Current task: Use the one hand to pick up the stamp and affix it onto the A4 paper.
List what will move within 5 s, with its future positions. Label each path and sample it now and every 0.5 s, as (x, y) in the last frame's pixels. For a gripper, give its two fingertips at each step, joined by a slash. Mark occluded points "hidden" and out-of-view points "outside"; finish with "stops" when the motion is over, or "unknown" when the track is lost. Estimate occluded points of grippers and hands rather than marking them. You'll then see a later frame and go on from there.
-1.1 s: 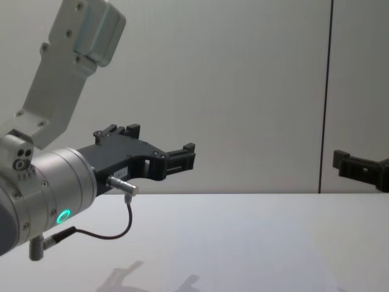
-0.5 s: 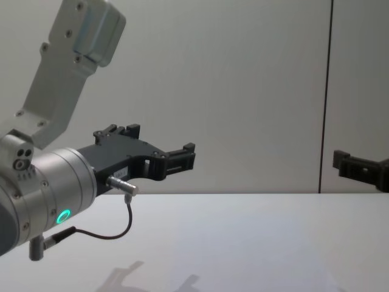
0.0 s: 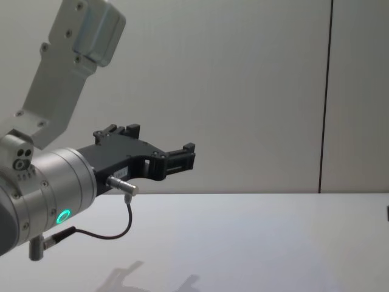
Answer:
wooden stamp: hidden hidden hidden hidden hidden hidden (345, 214) (321, 225) (301, 250) (294, 264) (294, 259)
right gripper: (388, 214)/(388, 198) outside outside outside outside outside (330, 209)/(348, 204) (306, 221)/(323, 215) (288, 245)/(305, 240) (281, 260)/(298, 254) (282, 256)/(298, 250)

